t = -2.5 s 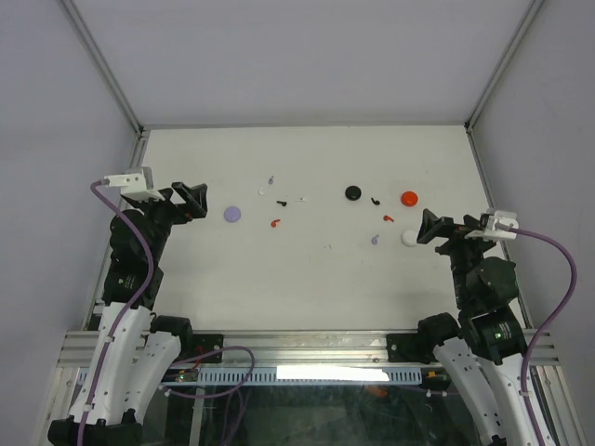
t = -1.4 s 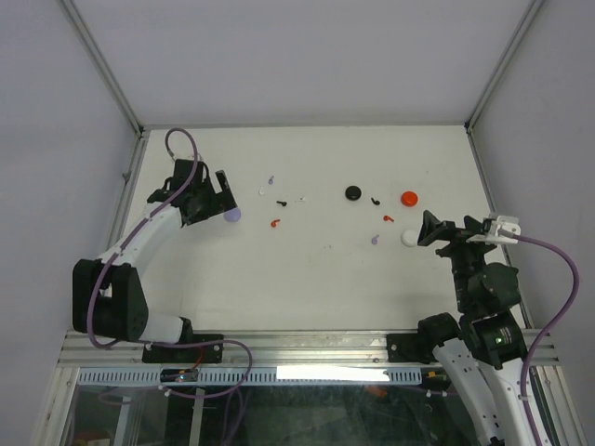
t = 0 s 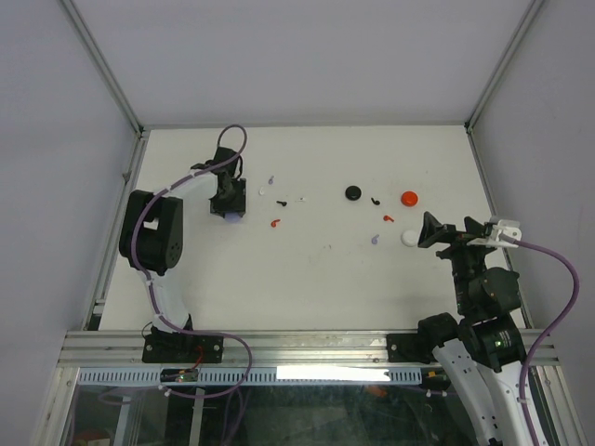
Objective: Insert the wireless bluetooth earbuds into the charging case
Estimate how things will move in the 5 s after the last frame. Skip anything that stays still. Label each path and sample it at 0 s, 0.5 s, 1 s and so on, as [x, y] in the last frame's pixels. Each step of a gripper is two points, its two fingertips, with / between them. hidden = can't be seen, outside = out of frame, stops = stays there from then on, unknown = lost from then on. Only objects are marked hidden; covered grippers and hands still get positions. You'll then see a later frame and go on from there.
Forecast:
purple charging case: [232, 215] [242, 219] hidden hidden hidden hidden hidden [315, 233] stops
robot's left gripper: [227, 216]/[242, 216] [245, 217]/[260, 220] [272, 202]/[286, 210] [294, 210]/[305, 225] [308, 213]/[317, 229] [309, 217]/[317, 234] [304, 211]/[320, 237] [292, 213]/[306, 229] [308, 226]/[312, 234] [311, 231]/[312, 235] [308, 226]/[309, 231]
robot's right gripper: [427, 212]/[465, 216] [397, 211]/[432, 207] [357, 220]/[381, 214] [337, 217]/[352, 216] [317, 223]/[327, 221] [310, 226]/[313, 225] [314, 229]/[316, 228] [319, 234]/[320, 232] [317, 235]/[317, 233] [317, 236]/[317, 233] [319, 251]/[321, 231]

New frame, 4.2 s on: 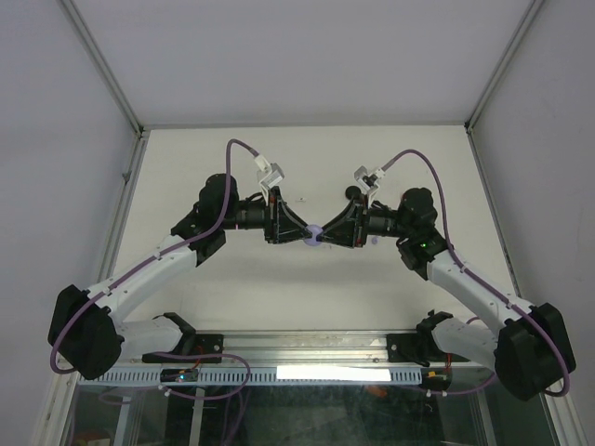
robot's left gripper: [311, 229]/[313, 234] [306, 228]/[308, 232] [311, 230]/[313, 234] [312, 232]/[314, 237] [311, 233]/[313, 238] [306, 225]/[315, 241] [304, 223]/[316, 241] [302, 221]/[314, 237] [295, 214]/[310, 229] [285, 199]/[309, 213] [267, 185]/[293, 187]
robot's right gripper: [316, 235]/[317, 233] [318, 244]/[320, 230] [317, 249]/[319, 228] [314, 243]/[314, 231] [312, 243]/[313, 237] [312, 244]/[312, 240] [313, 243]/[313, 239] [313, 243]/[313, 238] [314, 246]/[314, 241] [319, 244]/[320, 240] [323, 240]/[325, 236]

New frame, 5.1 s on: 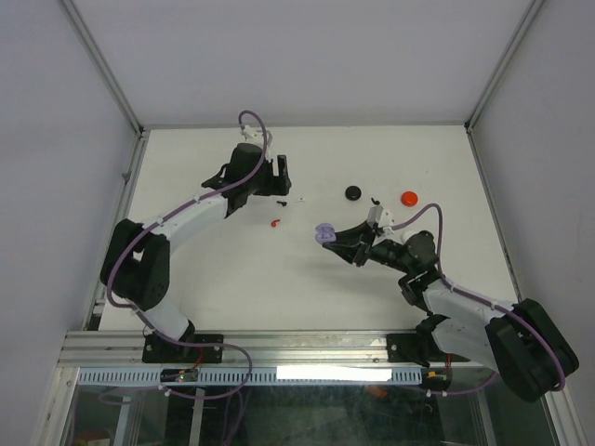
robot's left gripper: [265, 183]/[290, 184] [265, 177]/[281, 177] [268, 180]/[277, 181] [273, 183]/[275, 183] [285, 209]/[287, 210] [287, 248]/[290, 250] [275, 250]/[289, 256] [266, 251]/[281, 255] [260, 243]/[279, 246] [273, 241]/[284, 243] [274, 245]/[282, 246]

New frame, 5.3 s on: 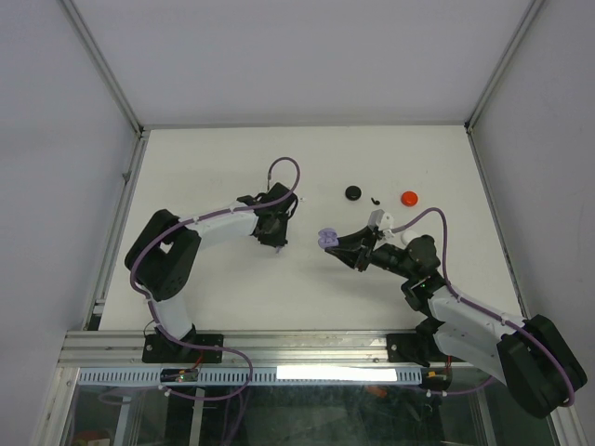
purple charging case: [328, 239] [328, 240] [325, 224] [320, 211] [317, 204] [316, 203] [318, 203] [319, 202] [319, 202] [317, 207] [315, 213]
purple earbud: [278, 249] [278, 242] hidden hidden [302, 199] [309, 198] [313, 201] [316, 203] [317, 204] [314, 210] [311, 217]
robot's left gripper: [277, 246]/[281, 246] [277, 236]/[281, 237] [279, 200]/[282, 200] [289, 188]/[292, 188] [301, 192]/[304, 194] [308, 192]/[310, 194] [313, 195]/[315, 198] [312, 197]/[314, 199] [306, 195]/[317, 209] [293, 198]/[305, 215] [304, 209]/[308, 226]
robot's right gripper: [326, 245]/[328, 241] [327, 246]/[328, 242] [323, 231]/[325, 227] [317, 214]/[319, 210] [313, 211]/[315, 206] [313, 210]/[315, 205] [313, 209]/[315, 205] [314, 209]/[316, 204] [315, 208]/[317, 204] [315, 212]/[316, 207] [312, 222]/[313, 217]

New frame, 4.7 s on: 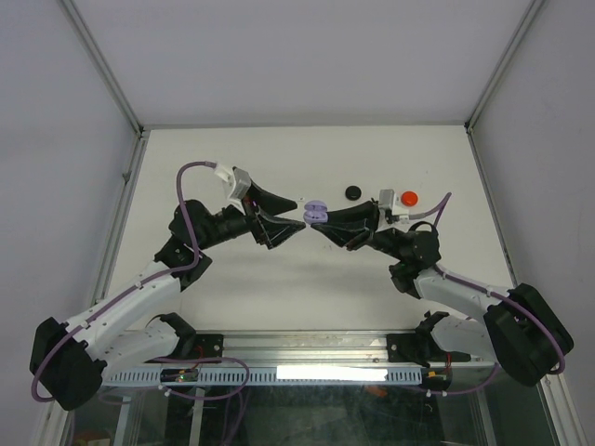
purple charging case: [315, 212] [314, 214] [313, 214] [312, 213] [310, 218] [309, 218] [307, 219] [306, 219] [302, 220] [293, 222] [285, 221]
purple earbud: [311, 216] [311, 217] [309, 217] [309, 217] [307, 221] [305, 221] [304, 220] [302, 221] [298, 222] [290, 224] [282, 224]
robot's left gripper: [297, 204]/[305, 223] [306, 214]/[310, 228] [307, 215]/[309, 226] [309, 217]/[310, 223] [306, 222]/[307, 226] [303, 222]/[304, 226] [304, 220]/[305, 226] [305, 220]/[306, 227] [301, 225]/[302, 231] [293, 226]/[295, 231] [283, 225]/[287, 230]
robot's right gripper: [312, 219]/[314, 214] [311, 221]/[312, 216] [310, 222]/[310, 217] [309, 221]/[309, 216] [309, 227]/[309, 220] [313, 227]/[314, 220] [313, 224]/[313, 219] [312, 224]/[312, 219] [313, 230]/[314, 214] [323, 215]/[337, 204] [363, 226]/[382, 228]

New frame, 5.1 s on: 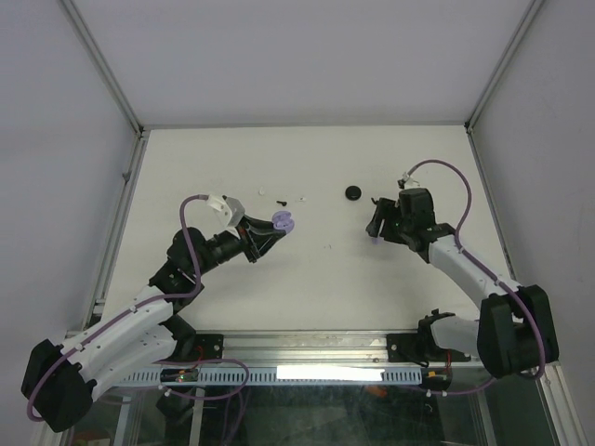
purple earbud: [375, 240] hidden hidden [363, 241] [363, 241] [363, 241] [363, 241] [362, 240] [353, 232] [331, 212] [316, 209]
robot's right gripper: [367, 228]/[386, 232] [362, 236]/[382, 241] [342, 240]/[361, 243] [343, 226]/[361, 225] [356, 236]/[367, 234] [358, 241]/[366, 239] [360, 240]/[365, 239] [360, 240]/[364, 239] [352, 229]/[355, 228] [330, 205]/[333, 203] [316, 211]/[318, 209]

